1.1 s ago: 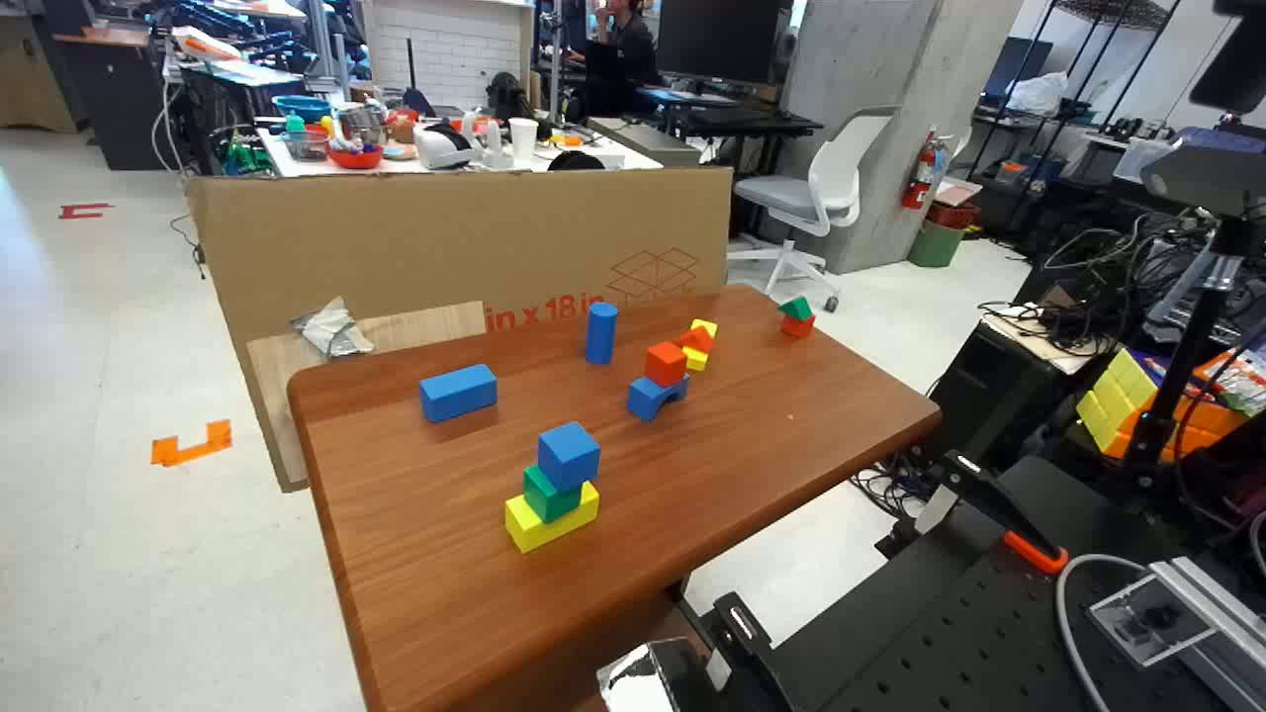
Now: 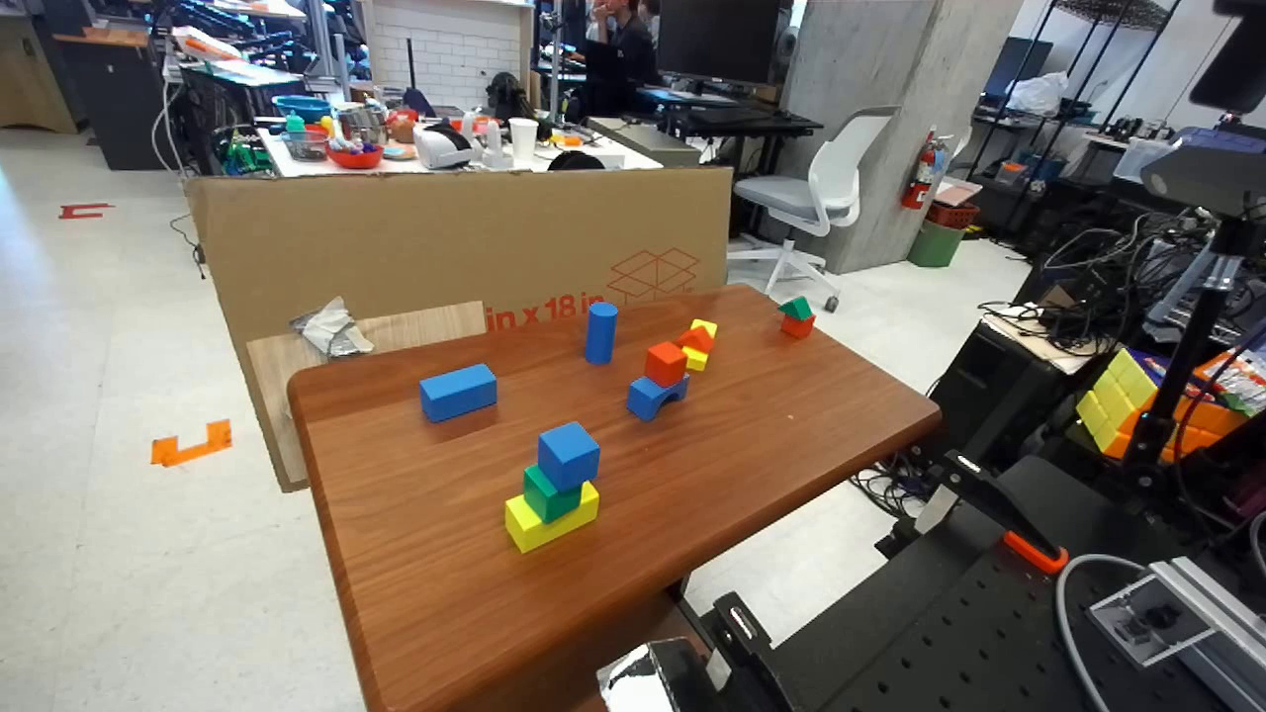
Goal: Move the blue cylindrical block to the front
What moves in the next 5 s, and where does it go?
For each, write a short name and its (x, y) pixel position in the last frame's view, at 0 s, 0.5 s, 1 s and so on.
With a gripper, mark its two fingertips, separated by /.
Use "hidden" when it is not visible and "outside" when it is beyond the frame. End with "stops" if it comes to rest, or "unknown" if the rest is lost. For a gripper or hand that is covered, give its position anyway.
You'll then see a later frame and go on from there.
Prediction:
gripper: (1226, 104)/(1261, 25) (1216, 112)/(1247, 39) (1028, 120)/(991, 86) (835, 125)/(765, 108) (711, 149)/(634, 145) (678, 196)/(604, 204) (656, 229)/(583, 240) (647, 260)/(576, 274) (644, 292)/(576, 309) (634, 321)/(571, 341) (606, 328)/(581, 336)

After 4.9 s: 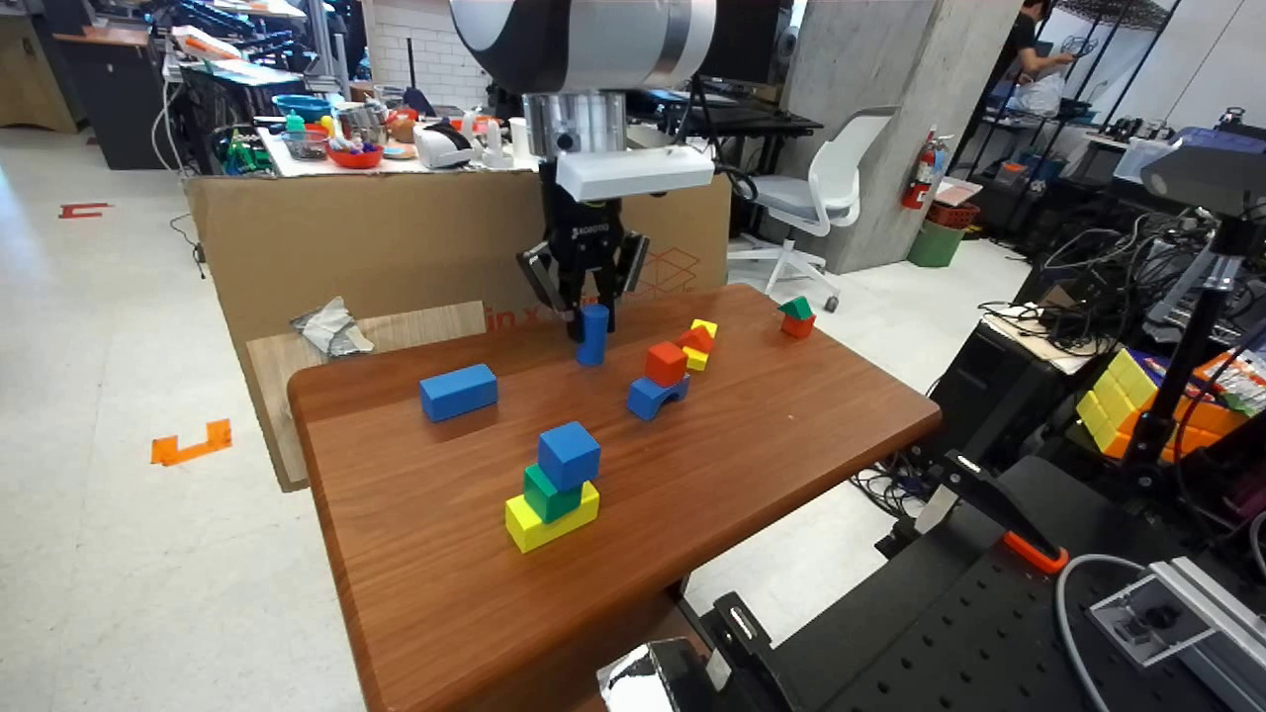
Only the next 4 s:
blue cylindrical block: (594, 334) (606, 315) (639, 278) (743, 300) (818, 325) (814, 342) (799, 360) (792, 371) (790, 372)
gripper: (609, 328)/(579, 338) (618, 314)/(594, 321) (649, 265)/(623, 271) (751, 280)/(724, 288) (839, 323)/(813, 332) (827, 334)/(801, 341) (810, 358)/(786, 365) (804, 366)/(780, 373) (818, 347)/(760, 364)

